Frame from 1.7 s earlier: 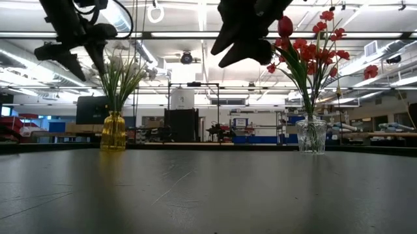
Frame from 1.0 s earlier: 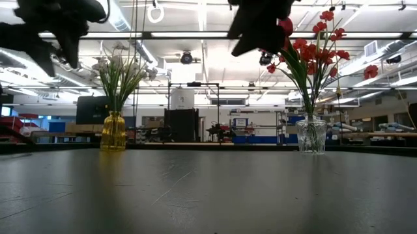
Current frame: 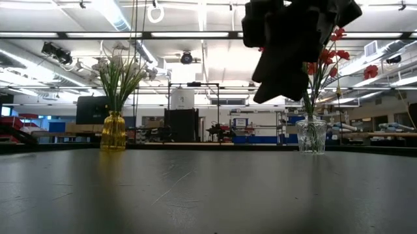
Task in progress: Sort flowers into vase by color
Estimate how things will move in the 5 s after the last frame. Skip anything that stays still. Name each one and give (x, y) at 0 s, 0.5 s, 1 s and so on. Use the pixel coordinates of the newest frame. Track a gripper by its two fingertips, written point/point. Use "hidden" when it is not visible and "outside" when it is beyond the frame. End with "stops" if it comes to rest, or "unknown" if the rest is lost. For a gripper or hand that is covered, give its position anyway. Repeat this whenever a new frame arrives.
white tulip with green stem: hidden hidden hidden hidden hidden hidden hidden hidden (23, 96) (70, 67) (108, 41)
left gripper: outside outside outside outside outside outside outside outside outside (110, 45)/(117, 43) (114, 37)/(119, 34)
right gripper: (253, 80)/(255, 101) (224, 21)/(225, 56) (219, 11)/(220, 43) (227, 0)/(227, 34) (218, 12)/(219, 44) (218, 13)/(219, 44) (217, 14)/(218, 44) (216, 16)/(217, 46) (219, 12)/(217, 42) (222, 5)/(215, 23) (208, 21)/(204, 33)

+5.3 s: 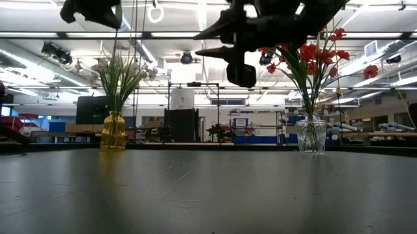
white tulip with green stem: (116, 34) (123, 52) (122, 62) (119, 66) (119, 75) (118, 85) (118, 89) stops
left gripper: (117, 29)/(120, 26) (124, 45)/(126, 41) (124, 52)/(126, 48) (121, 53)/(124, 50) (118, 64)/(122, 61) (116, 75)/(120, 72) (114, 67)/(122, 66) (117, 41)/(126, 39) (136, 14)/(140, 9) (165, 2)/(165, 0) (184, 3)/(184, 0)
right gripper: (193, 38)/(195, 53) (193, 47)/(195, 59) (193, 52)/(196, 63) (194, 55)/(198, 66) (195, 56)/(198, 67) (195, 57)/(199, 68) (195, 50)/(198, 61) (194, 43)/(197, 55) outside outside outside

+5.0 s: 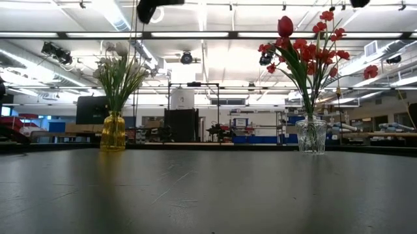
left gripper: (184, 3)/(184, 0) (155, 42)/(156, 38) (139, 53)/(139, 50) (125, 48)/(125, 44) (112, 50)/(113, 46) (106, 54)/(106, 51) (113, 60)/(114, 56) (110, 64)/(110, 60) stops
right gripper: outside (317, 23)/(318, 27) (325, 29)/(325, 32) (329, 42)/(329, 46) (327, 50)/(327, 54) (326, 55)/(326, 59) (327, 54)/(328, 57) stops

